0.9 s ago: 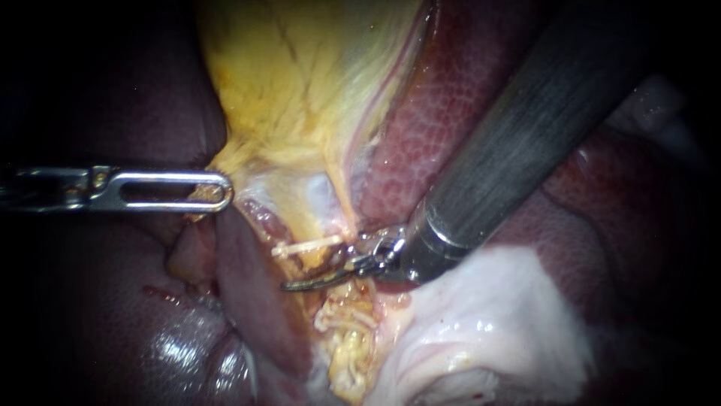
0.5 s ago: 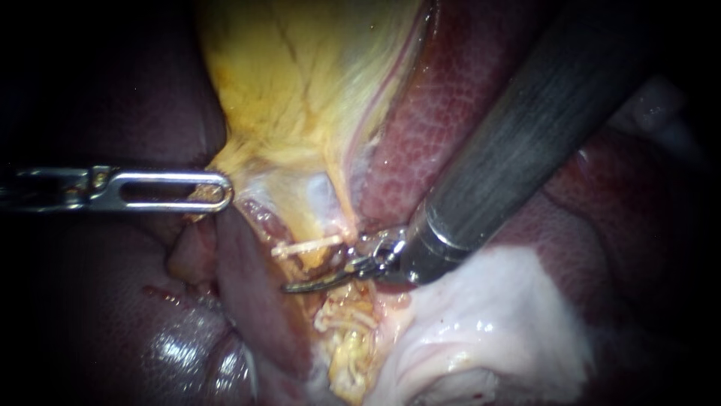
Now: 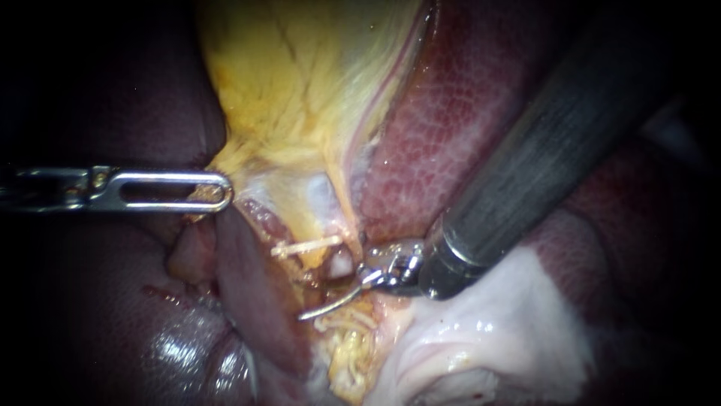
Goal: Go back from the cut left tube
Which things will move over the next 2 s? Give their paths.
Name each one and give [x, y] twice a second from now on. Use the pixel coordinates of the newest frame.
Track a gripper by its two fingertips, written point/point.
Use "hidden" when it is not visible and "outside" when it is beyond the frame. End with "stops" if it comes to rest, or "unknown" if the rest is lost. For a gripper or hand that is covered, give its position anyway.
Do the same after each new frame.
yellow gallbladder with duct: [309, 99] [309, 99] [319, 99] [329, 99] [337, 99]
white surgical clip: [308, 246] [308, 246] [318, 252] [328, 259] [336, 264]
left gripper: [232, 193]/[229, 187] [232, 193]/[229, 187] [259, 201]/[256, 195] [285, 209]/[283, 203] [306, 215]/[304, 209]
right gripper: [300, 318]/[314, 286] [349, 329]/[336, 292] [386, 302]/[371, 259] [423, 275]/[407, 226] [453, 254]/[435, 200]

